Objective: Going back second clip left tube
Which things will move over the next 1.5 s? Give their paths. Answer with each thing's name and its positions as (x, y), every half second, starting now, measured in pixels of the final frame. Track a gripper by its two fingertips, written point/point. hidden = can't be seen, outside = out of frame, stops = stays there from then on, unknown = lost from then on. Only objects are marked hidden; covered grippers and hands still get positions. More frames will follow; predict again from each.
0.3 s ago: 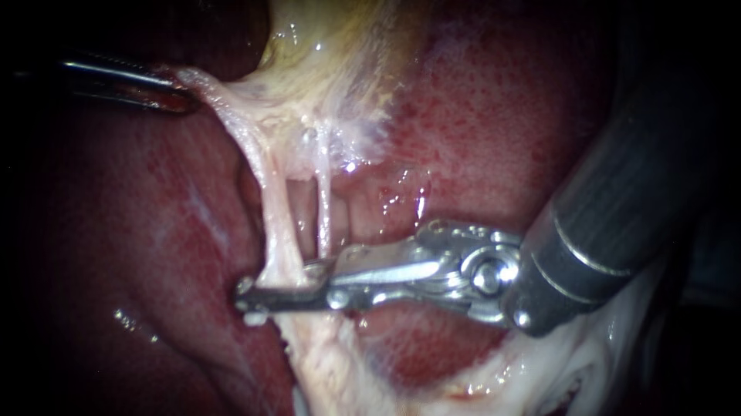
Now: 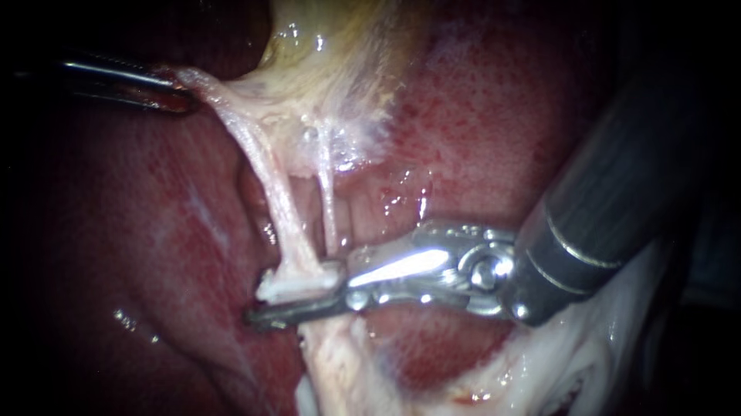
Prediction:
white surgical clip: (298, 288) (290, 290) (288, 290) (311, 301)
white surgical clip: (298, 277) (288, 277) (287, 277) (308, 288)
thick pale tube (cystic duct): (278, 201) (272, 201) (271, 201) (302, 218)
thin pale tube (cystic artery): (329, 209) (327, 208) (326, 208) (348, 219)
left gripper: (189, 81)/(195, 104) (189, 80)/(194, 102) (189, 81)/(193, 103) (220, 104)/(225, 125)
right gripper: (263, 276)/(248, 318) (354, 231)/(348, 301) (440, 198)/(442, 278) (459, 194)/(462, 275)

